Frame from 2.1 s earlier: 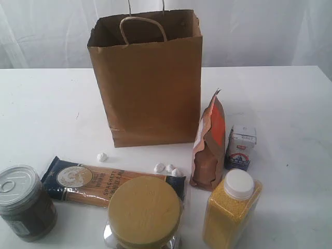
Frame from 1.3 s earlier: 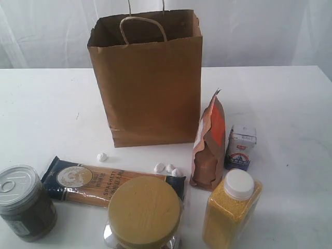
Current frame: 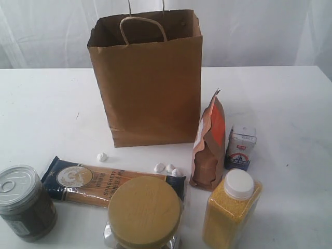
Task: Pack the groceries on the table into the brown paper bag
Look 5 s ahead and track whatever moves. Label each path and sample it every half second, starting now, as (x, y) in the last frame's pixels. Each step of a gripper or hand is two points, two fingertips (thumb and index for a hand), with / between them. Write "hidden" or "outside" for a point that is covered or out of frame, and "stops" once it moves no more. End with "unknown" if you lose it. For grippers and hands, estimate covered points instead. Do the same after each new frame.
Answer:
dark can with silver pull-tab lid: (26, 203) (26, 203) (26, 203) (25, 203) (25, 202) (23, 200) (28, 186) (35, 170) (43, 149) (59, 42) hidden
robot's left gripper: outside outside outside (4, 141)/(45, 156) (9, 129)/(47, 154) (1, 147)/(41, 173) (8, 142)/(41, 161) (16, 118)/(45, 138) (21, 121)/(50, 139) (15, 1)/(48, 0) outside

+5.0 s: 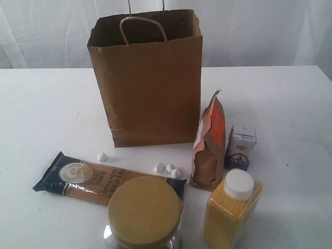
dark can with silver pull-tab lid: hidden hidden (124, 20) (117, 26) (118, 26) hidden hidden hidden hidden hidden hidden
robot's left gripper: outside outside outside/(132, 4) outside/(133, 10) outside/(135, 13) outside/(138, 20) outside/(134, 8) outside outside outside outside

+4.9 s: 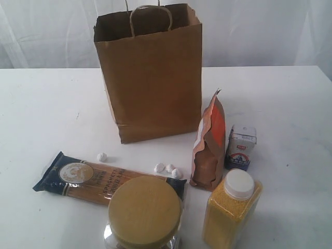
yellow grain bottle with white cap: (232, 210) (232, 210) (232, 210) (232, 210) (232, 210) (232, 210) (233, 211) (234, 212) (236, 211) (231, 216) (220, 219)
robot's right gripper: outside outside outside outside (257, 144)/(257, 143) (259, 212)/(242, 166) (238, 219)/(223, 166) (254, 229)/(232, 177) (247, 217)/(231, 180) (240, 221)/(226, 185) (225, 230)/(215, 193)

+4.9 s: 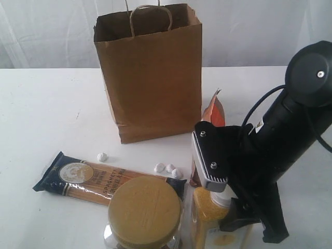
yellow grain bottle with white cap: (222, 220) (215, 216) (208, 212) (154, 55) hidden (169, 3) (170, 13) (171, 21) (169, 23) (163, 28) hidden
brown paper bag: (151, 73) (151, 73) (151, 73) (151, 73) (151, 73) (151, 73) (153, 74) (154, 75) (154, 75) (156, 77) (162, 82)
clear jar with gold lid: (144, 220) (140, 220) (135, 219) (116, 214) stops
robot's right gripper: (226, 228)/(215, 190) (220, 229)/(216, 196) (208, 222)/(213, 191) (162, 68)/(180, 45) outside outside (166, 10)/(191, 8) (168, 10)/(194, 5) (164, 13)/(189, 8) (156, 13)/(185, 9) (155, 16)/(186, 10)

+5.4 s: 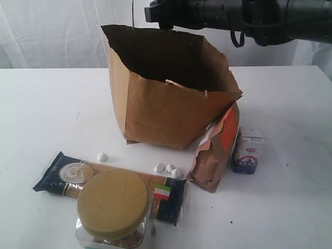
brown paper bag: (168, 87) (168, 87) (168, 87) (167, 87) (168, 86) (171, 79) (173, 71) (173, 75) (170, 79) (168, 79) (167, 78)
human hand: outside (302, 78)/(293, 78) (302, 78)/(293, 78) (302, 79)/(292, 79) (306, 76)/(296, 72) outside outside outside outside outside outside
robot's right gripper: (155, 10)/(186, 5) (135, 29)/(162, 11) (155, 94)/(166, 62) (162, 94)/(174, 65) (173, 105)/(184, 84) (178, 81)/(178, 81) (173, 54)/(173, 54) (171, 63)/(171, 62) (158, 78)/(177, 53) (155, 34)/(181, 7) outside

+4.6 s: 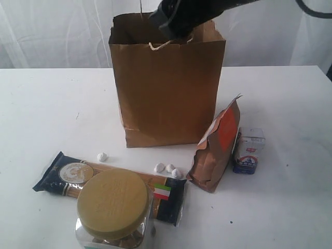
orange and brown pouch: (216, 146) (216, 146) (216, 146) (216, 146) (216, 146) (216, 146) (215, 147) (213, 149) (217, 154) (222, 164) (229, 174)
robot's right gripper: (156, 23)/outside outside outside (265, 97)/(273, 96) (203, 76)/(226, 78) (206, 98)/(236, 106) (204, 104)/(233, 112) (206, 118)/(230, 124) (222, 131)/(228, 131) (226, 140)/(232, 140) (225, 146)/(231, 145)

